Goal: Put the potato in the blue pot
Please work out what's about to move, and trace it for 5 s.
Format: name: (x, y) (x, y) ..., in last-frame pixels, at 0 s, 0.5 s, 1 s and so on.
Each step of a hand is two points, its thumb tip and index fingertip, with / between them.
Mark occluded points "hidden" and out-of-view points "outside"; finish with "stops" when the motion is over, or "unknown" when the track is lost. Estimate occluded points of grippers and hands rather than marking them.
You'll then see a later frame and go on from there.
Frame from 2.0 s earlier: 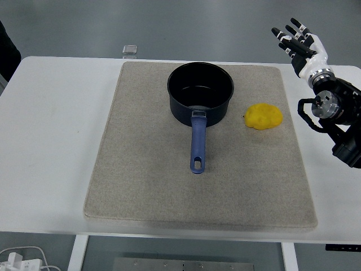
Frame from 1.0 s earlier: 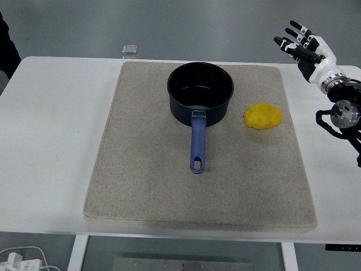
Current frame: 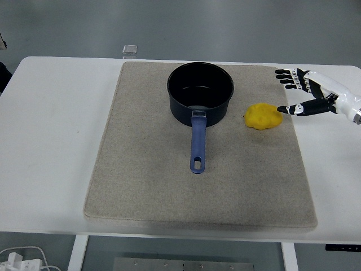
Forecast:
yellow potato: (263, 116) (263, 116) (263, 116) (263, 116) (263, 116) (261, 117) (257, 117) (256, 116) (257, 113) (256, 99) (253, 72)
five-fingered robot hand: (278, 109)/(276, 71) (267, 118)/(262, 80) (262, 121)/(257, 85) (260, 126)/(256, 90) (256, 131)/(251, 94) (250, 132)/(246, 97) (246, 130)/(242, 102) (245, 126)/(242, 105) (245, 122)/(242, 104) (244, 108)/(242, 89) (241, 83)/(238, 63)

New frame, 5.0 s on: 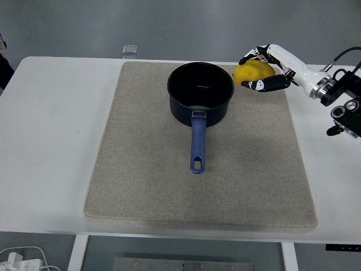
yellow potato: (254, 73) (227, 63) (195, 62) (189, 66) (195, 72) (200, 79) (200, 80) (201, 79) (198, 79) (205, 87) (208, 88)
five-fingered robot hand: (242, 83)/(239, 63) (215, 74)/(212, 54) (183, 72)/(179, 53) (176, 76)/(172, 57) (182, 81)/(179, 63) (188, 88)/(185, 70) (188, 89)/(186, 71) (188, 88)/(186, 70) (186, 88)/(183, 69) (190, 84)/(187, 48) (201, 56)/(210, 18)

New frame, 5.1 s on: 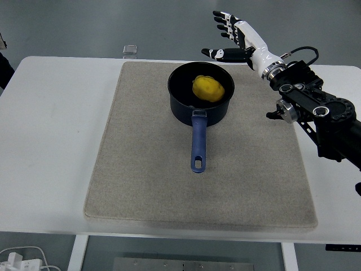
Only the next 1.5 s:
five-fingered robot hand: (202, 51)/(214, 12) (245, 24)/(263, 11) (253, 21)/(272, 11) (258, 23)/(276, 15)

